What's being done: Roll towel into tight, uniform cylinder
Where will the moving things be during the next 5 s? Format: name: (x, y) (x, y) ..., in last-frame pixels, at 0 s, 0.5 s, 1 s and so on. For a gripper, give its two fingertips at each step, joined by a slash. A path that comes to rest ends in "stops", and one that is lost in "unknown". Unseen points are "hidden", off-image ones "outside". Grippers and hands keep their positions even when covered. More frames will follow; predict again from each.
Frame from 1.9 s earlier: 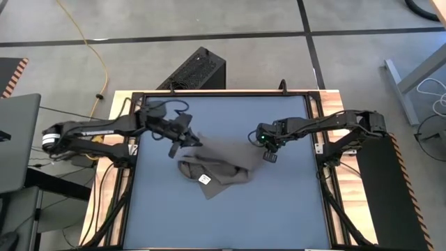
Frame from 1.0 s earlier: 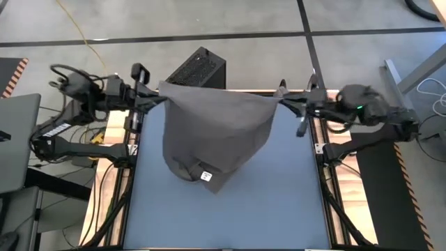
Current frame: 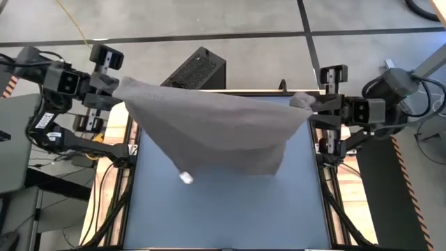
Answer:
gray towel: (215, 126) (221, 132) (222, 141) (221, 146) (222, 144) (222, 142) (228, 141) (235, 137) stops
robot's left gripper: (117, 96)/(117, 96) (183, 71)/(183, 71) (202, 94)/(202, 94) (199, 118)/(199, 118) (199, 109)/(199, 109) (198, 105)/(198, 105) (193, 104)/(193, 104) (190, 107)/(190, 107) (189, 111)/(189, 111) (179, 127)/(179, 127) (183, 130)/(183, 130)
robot's right gripper: (306, 112)/(306, 110) (262, 68)/(263, 67) (263, 92)/(264, 91) (260, 109)/(262, 107) (260, 104)/(265, 98) (236, 158)/(238, 152) (249, 163)/(249, 163) (272, 124)/(272, 124) (255, 132)/(255, 131) (261, 129)/(262, 127) (250, 158)/(252, 150)

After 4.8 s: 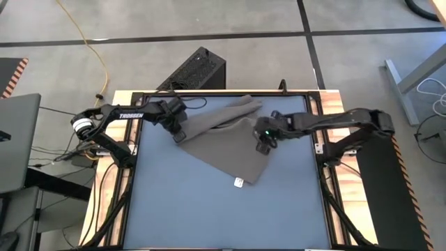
gray towel: (232, 137) (232, 137) (232, 137) (227, 131) (222, 126) (206, 138) (209, 158) (223, 147) (225, 140) (225, 143) (226, 148)
robot's left gripper: (180, 130)/(180, 130) (187, 131)/(187, 131) (187, 131)/(187, 131) (188, 132)/(188, 132) (187, 102)/(187, 102) (114, 95)/(114, 95) (126, 85)/(126, 85) (162, 80)/(162, 80) (170, 85)/(170, 85) (169, 93)/(169, 93) (167, 99)/(167, 99)
robot's right gripper: (257, 137)/(260, 132) (245, 175)/(247, 167) (245, 183)/(247, 175) (256, 171)/(257, 168) (264, 141)/(264, 141) (293, 135)/(293, 135) (282, 131)/(282, 131) (279, 113)/(280, 112) (272, 130)/(272, 130) (263, 163)/(263, 163) (262, 176)/(262, 175)

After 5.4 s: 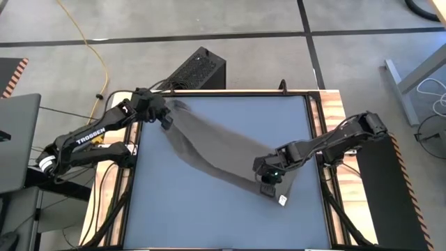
robot's left gripper: (171, 110)/(171, 110) (172, 115)/(172, 115) (170, 123)/(170, 123) (167, 125)/(169, 127) (175, 111)/(177, 113) (192, 111)/(193, 114) (195, 108)/(197, 111) (187, 104)/(189, 109) (187, 107)/(189, 111) (186, 111)/(186, 111) (176, 98)/(176, 98)
robot's right gripper: (261, 184)/(261, 184) (263, 195)/(264, 190) (271, 190)/(273, 184) (280, 188)/(283, 182) (280, 181)/(282, 175) (272, 162)/(276, 156) (268, 155)/(271, 149) (264, 150)/(267, 144) (262, 150)/(265, 144) (269, 153)/(273, 148) (271, 153)/(275, 149)

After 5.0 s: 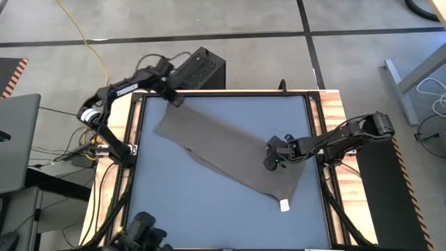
gray towel: (229, 150) (229, 147) (233, 144) (235, 144) (236, 144) (236, 144) (236, 139) (235, 118) (231, 118) (225, 146) (223, 149)
robot's left gripper: (177, 99)/(177, 99) (168, 92)/(168, 92) (174, 78)/(175, 78) (181, 81)/(181, 81) (181, 81)/(181, 81) (181, 81)/(181, 81) (182, 79)/(182, 79) (178, 56)/(178, 56) (175, 93)/(175, 93) (172, 144)/(172, 144) (148, 137)/(148, 137)
robot's right gripper: (271, 153)/(275, 149) (270, 152)/(275, 148) (271, 150)/(275, 145) (269, 151)/(273, 146) (284, 158)/(290, 152) (293, 167)/(300, 159) (294, 162)/(294, 161) (293, 111)/(293, 111) (283, 138)/(283, 138) (298, 175)/(298, 175) (301, 176)/(301, 176)

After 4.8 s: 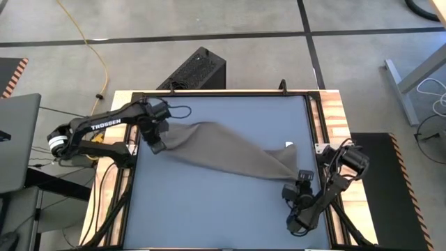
gray towel: (224, 150) (222, 149) (222, 157) (222, 158) (225, 164) (225, 167) (223, 168) (222, 169) (208, 174) (208, 175) (216, 187)
robot's left gripper: (157, 145)/(157, 145) (146, 138)/(146, 138) (136, 133)/(139, 136) (185, 140)/(185, 143) (180, 155)/(180, 155) (175, 128)/(175, 128) (200, 155)/(200, 155) (178, 160)/(178, 160) (183, 142)/(183, 142) (207, 149)/(207, 149) (209, 172)/(209, 172)
robot's right gripper: (300, 178)/(300, 177) (299, 178)/(300, 177) (294, 182)/(297, 175) (280, 170)/(282, 165) (286, 179)/(286, 179) (279, 194)/(279, 193) (275, 173)/(275, 173) (276, 192)/(276, 192) (241, 168)/(241, 168) (228, 141)/(228, 141) (225, 127)/(225, 127)

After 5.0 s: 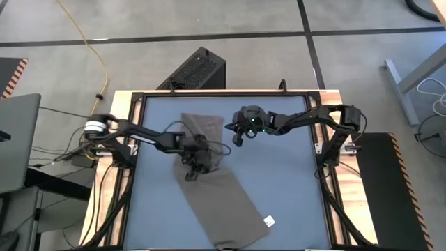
gray towel: (216, 187) (216, 187) (218, 182) (220, 177) (222, 175) (224, 172) (208, 161) (203, 160) stops
robot's left gripper: (209, 172)/(209, 172) (200, 143)/(200, 143) (190, 155)/(190, 155) (200, 121)/(200, 121) (205, 173)/(205, 173) (206, 186)/(206, 186) (181, 160)/(181, 160) (193, 146)/(193, 146) (196, 149)/(196, 149) stops
robot's right gripper: (225, 127)/(225, 127) (213, 127)/(213, 127) (226, 124)/(226, 124) (259, 120)/(259, 120) (266, 118)/(266, 117) (257, 127)/(257, 127) (268, 138)/(268, 138) (267, 134)/(268, 134) (267, 124)/(270, 122) (266, 128)/(270, 125) (267, 128)/(272, 124)

